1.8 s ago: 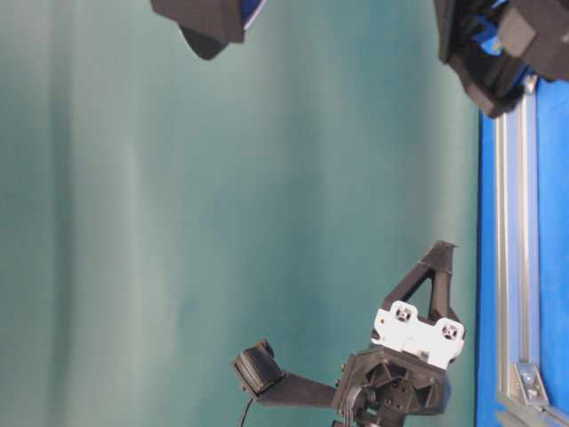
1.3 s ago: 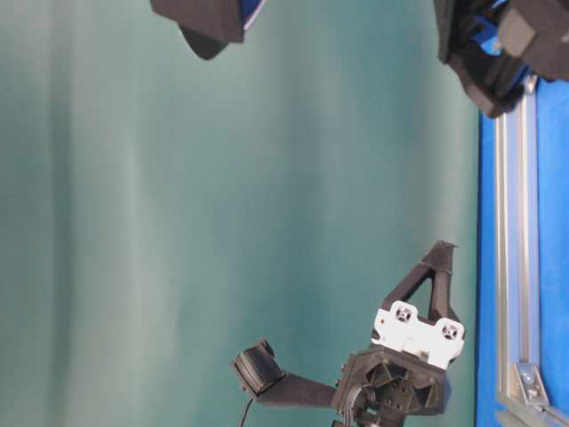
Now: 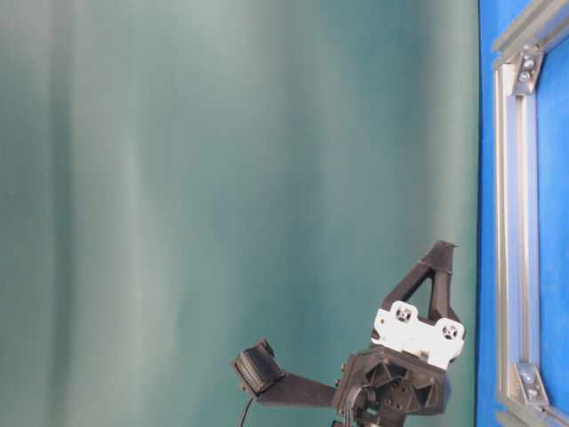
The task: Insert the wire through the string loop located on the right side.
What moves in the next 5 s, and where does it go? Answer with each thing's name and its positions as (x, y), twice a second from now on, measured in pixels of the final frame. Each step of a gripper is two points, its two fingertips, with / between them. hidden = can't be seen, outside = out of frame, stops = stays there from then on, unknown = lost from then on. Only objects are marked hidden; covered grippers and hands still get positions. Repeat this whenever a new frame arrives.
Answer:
left gripper: (453, 245)/(445, 242) (453, 245)/(445, 242) (453, 245)/(445, 242) (453, 245)/(445, 242) (453, 245)/(445, 242) (453, 245)/(445, 242) (456, 242)/(446, 240) (461, 237)/(451, 234) (525, 224)/(512, 219) (564, 213)/(551, 207) (546, 73)/(533, 67)

